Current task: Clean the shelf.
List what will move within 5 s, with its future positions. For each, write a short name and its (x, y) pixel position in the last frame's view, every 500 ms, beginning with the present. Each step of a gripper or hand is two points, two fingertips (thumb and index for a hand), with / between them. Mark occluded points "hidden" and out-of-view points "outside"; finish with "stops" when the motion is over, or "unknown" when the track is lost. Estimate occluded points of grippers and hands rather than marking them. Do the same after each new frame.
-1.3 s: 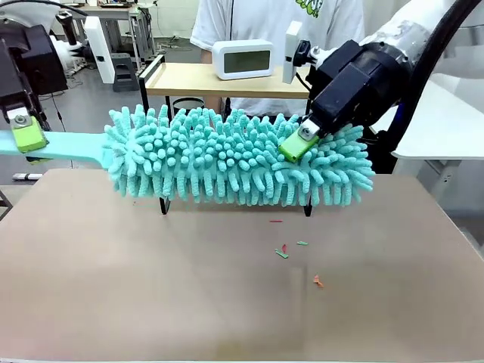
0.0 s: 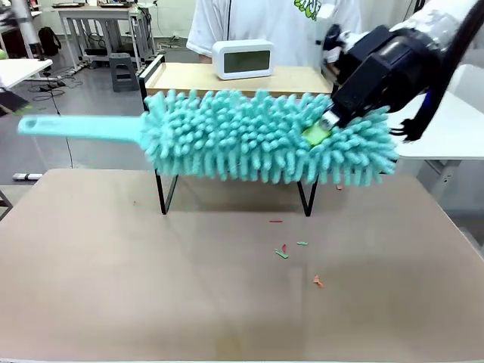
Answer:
turquoise microfiber duster: (231, 136) (446, 14) (463, 71) (463, 79) (464, 86) (464, 92) (462, 93) (438, 89) (377, 70) (316, 51) (267, 36)
hand on the right: outside (315, 160)/(318, 172) (318, 161)/(321, 172) (361, 128)/(360, 141) (405, 94)/(400, 109) (440, 68)/(431, 83) (433, 71)/(426, 84) (404, 73)/(396, 85) (358, 80)/(349, 91) (311, 88)/(302, 96) (274, 94)/(264, 101)
robot's left gripper: outside/(20, 105) outside/(3, 108) (2, 49)/(31, 101) (2, 50)/(31, 103) (2, 50)/(31, 102) (2, 50)/(31, 102) (2, 50)/(31, 102) (2, 50)/(31, 102) (57, 88)/(72, 133) (123, 143)/(123, 180) (117, 137)/(119, 175)
robot's right gripper: (309, 147)/(311, 139) outside outside outside outside outside outside outside (470, 140)/(477, 86) (391, 164)/(391, 115) (406, 151)/(409, 100)

